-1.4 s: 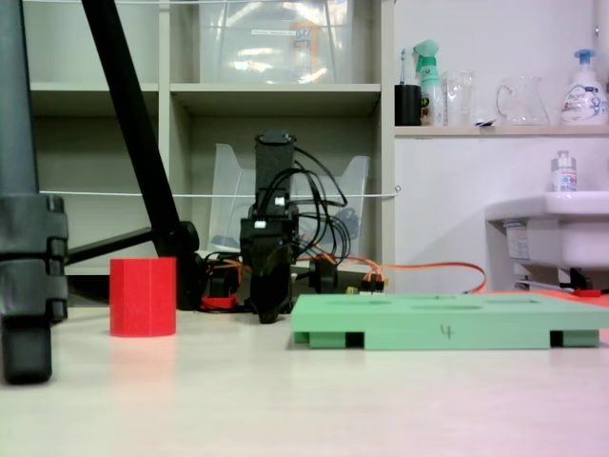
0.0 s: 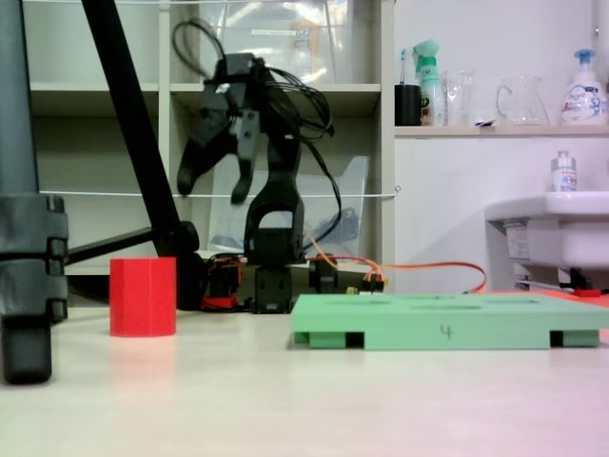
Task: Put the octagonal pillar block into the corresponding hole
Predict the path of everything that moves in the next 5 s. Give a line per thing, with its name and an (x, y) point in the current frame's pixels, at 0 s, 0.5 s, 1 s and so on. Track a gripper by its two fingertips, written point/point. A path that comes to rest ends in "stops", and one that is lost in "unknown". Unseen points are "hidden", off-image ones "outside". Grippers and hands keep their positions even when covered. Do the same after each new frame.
red octagonal pillar block: (143, 297) (143, 297) (143, 297) (140, 297) (139, 296) (148, 281) (234, 244) (324, 243) (363, 265) (365, 268) (366, 268)
black robot gripper: (184, 193)/(237, 201) (148, 220)/(214, 233) (112, 246)/(190, 266) (97, 264)/(179, 286) (98, 271)/(178, 289) (112, 257)/(191, 268) (200, 216)/(276, 229) (289, 215)/(363, 228) (328, 236)/(403, 247) stops

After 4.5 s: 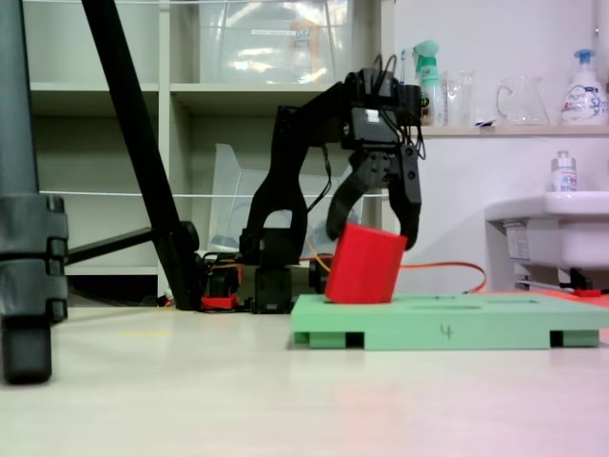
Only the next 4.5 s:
red octagonal pillar block: (365, 268) (366, 268) (365, 274) (364, 279) (363, 284) (361, 291) stops
black robot gripper: (332, 238)/(408, 248) (331, 238)/(407, 248) (330, 244)/(406, 254) (330, 251)/(405, 260) (330, 247)/(398, 254) (337, 200)/(364, 202) (320, 212)/(324, 211) (267, 310)/(271, 309) (267, 321)/(270, 320) (267, 321)/(270, 320)

